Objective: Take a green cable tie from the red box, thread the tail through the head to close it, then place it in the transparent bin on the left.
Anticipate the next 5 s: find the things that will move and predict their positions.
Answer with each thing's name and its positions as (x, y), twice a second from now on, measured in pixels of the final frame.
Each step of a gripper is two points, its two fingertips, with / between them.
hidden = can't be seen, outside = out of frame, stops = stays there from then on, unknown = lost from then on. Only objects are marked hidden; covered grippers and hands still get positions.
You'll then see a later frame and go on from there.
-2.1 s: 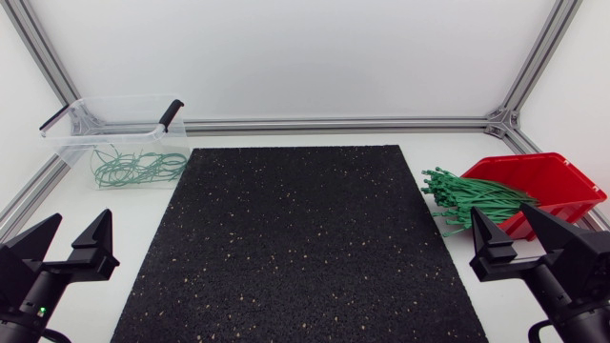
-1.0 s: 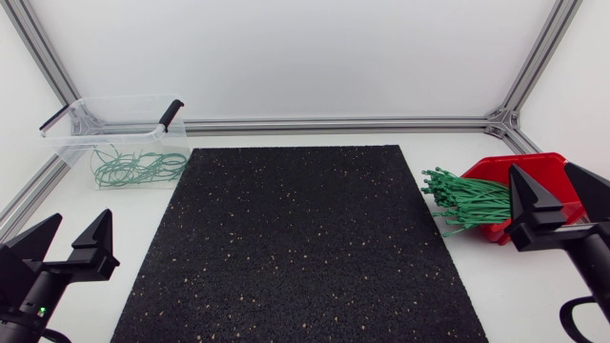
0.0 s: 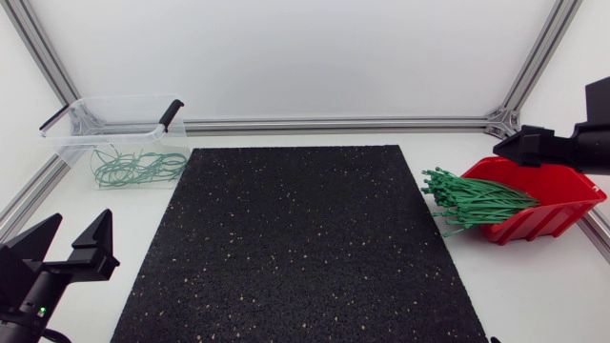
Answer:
robot's right gripper: (489, 148)/(533, 153) (470, 187)/(502, 173) (482, 229)/(494, 192) (480, 266)/(474, 224) (468, 274)/(458, 232) (464, 257)/(457, 218) (463, 252)/(458, 217) (460, 246)/(457, 226) (460, 242)/(458, 227) stops

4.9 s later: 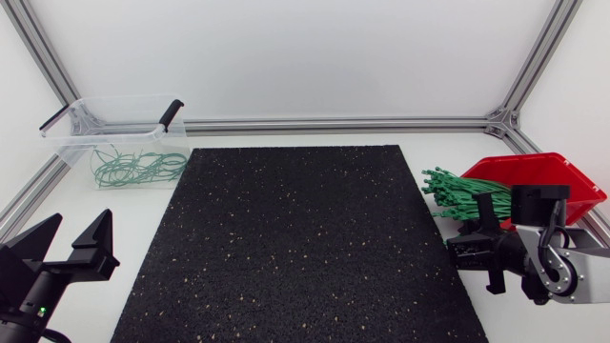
green cable tie: (490, 215) (490, 214) (491, 210) (497, 198) (503, 182) (521, 136) (505, 138) (454, 188) (405, 235) (379, 241) (392, 244)
robot's left gripper: (63, 216)/(116, 211) (63, 216)/(116, 211) (63, 216)/(116, 211) (63, 216)/(116, 211) (64, 215)/(117, 212) (64, 215)/(117, 212) (65, 215)/(118, 212) (66, 215)/(118, 212) (70, 215)/(122, 212) (74, 214)/(125, 213) (68, 194)/(120, 193)
robot's right gripper: (460, 238)/(459, 231) (459, 234)/(459, 232) (460, 208)/(460, 208) (467, 188)/(467, 188) (478, 160)/(478, 160) (508, 80)/(508, 80) (526, 61)/(526, 61) (449, 109)/(449, 109) (375, 147)/(375, 147) (333, 151)/(333, 151) (347, 147)/(347, 147)

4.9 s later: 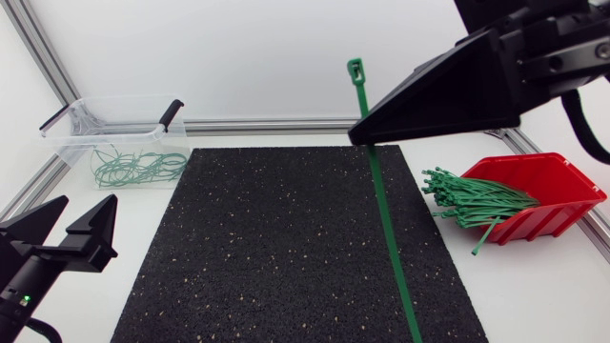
green cable tie: (392, 243) (392, 250) (338, 267) (315, 268) (307, 260) (303, 254) stops
robot's left gripper: (69, 199)/(122, 198) (97, 194)/(142, 197) (127, 169)/(160, 167) (160, 159)/(188, 161) (193, 152)/(214, 166) (231, 140)/(237, 155) (265, 147)/(267, 164) (284, 145)/(285, 161) (295, 150)/(298, 164) (297, 145)/(300, 155) (299, 147)/(301, 152)
robot's right gripper: (344, 141)/(344, 141) (345, 157)/(345, 157) (279, 188)/(279, 188) (267, 205)/(267, 205) (268, 201)/(268, 201) (273, 189)/(273, 189) (278, 178)/(278, 178) (279, 171)/(279, 171) (278, 178)/(278, 178) stops

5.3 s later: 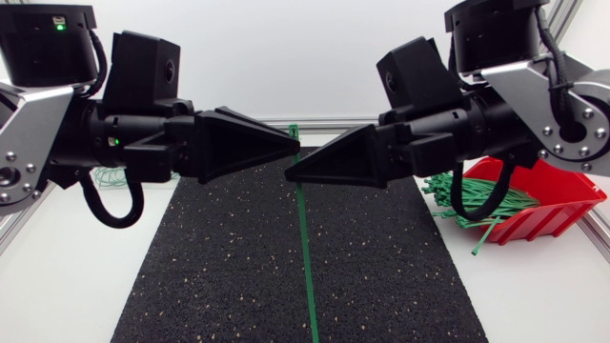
green cable tie: (306, 251) (306, 249) (305, 248) (302, 247) (286, 241) (273, 234) (275, 229) (271, 224) (267, 219) stops
robot's left gripper: (299, 146)/(301, 151) (300, 149)/(301, 152) (303, 147)/(304, 148) (304, 151)/(304, 151) (280, 146)/(280, 146) (264, 135)/(264, 135) (266, 130)/(266, 130) (261, 117)/(261, 117) (255, 107)/(255, 107) stops
robot's right gripper: (281, 176)/(281, 176) (281, 172)/(281, 172) (281, 172)/(281, 172) (281, 173)/(281, 173) (301, 186)/(306, 172) (312, 226)/(327, 192) (318, 234)/(326, 191) (329, 239)/(332, 190) (323, 223)/(330, 171) (319, 233)/(317, 171) (317, 222)/(311, 160)

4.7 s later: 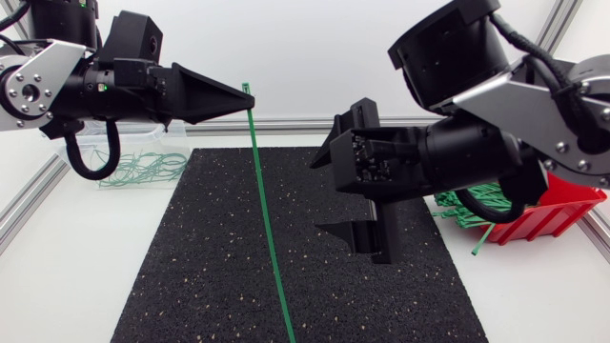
green cable tie: (267, 219) (266, 221) (266, 223) (265, 228) (264, 231) (265, 233) (266, 233) (265, 232) (266, 233) (270, 225) (276, 210)
robot's left gripper: (255, 106)/(255, 106) (254, 106)/(254, 106) (258, 111)/(258, 111) (258, 119)/(258, 119) (258, 126)/(258, 126) (259, 127)/(259, 127) (262, 131)/(262, 131) stops
robot's right gripper: (314, 232)/(309, 168) (322, 226)/(315, 166) (303, 212)/(295, 159) (285, 237)/(263, 202) (279, 258)/(258, 242) (277, 276)/(259, 268) (273, 297)/(254, 293) (276, 316)/(264, 316) (274, 311)/(270, 311) (273, 309)/(272, 309) (265, 262)/(265, 262)

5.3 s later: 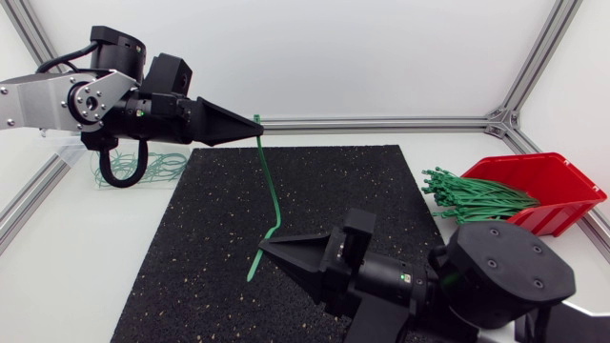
green cable tie: (275, 205) (274, 206) (272, 198) (268, 186) (265, 184) (262, 188) (254, 190) (252, 194) stops
robot's left gripper: (264, 135)/(264, 135) (268, 134)/(268, 134) (272, 136)/(272, 136) (276, 141)/(276, 141) (278, 142)/(278, 142) (285, 150)/(285, 150) (282, 156)/(282, 156) (283, 156)/(283, 156) (278, 155)/(278, 155) (267, 130)/(267, 130) (262, 137)/(262, 137)
robot's right gripper: (259, 245)/(259, 245) (253, 223)/(253, 223) (253, 221)/(253, 221) (258, 165)/(258, 165) (245, 163)/(245, 163) (240, 173)/(240, 173) (211, 173)/(211, 173) (222, 151)/(222, 151) (223, 174)/(223, 174) (230, 162)/(230, 162) (229, 158)/(229, 158)

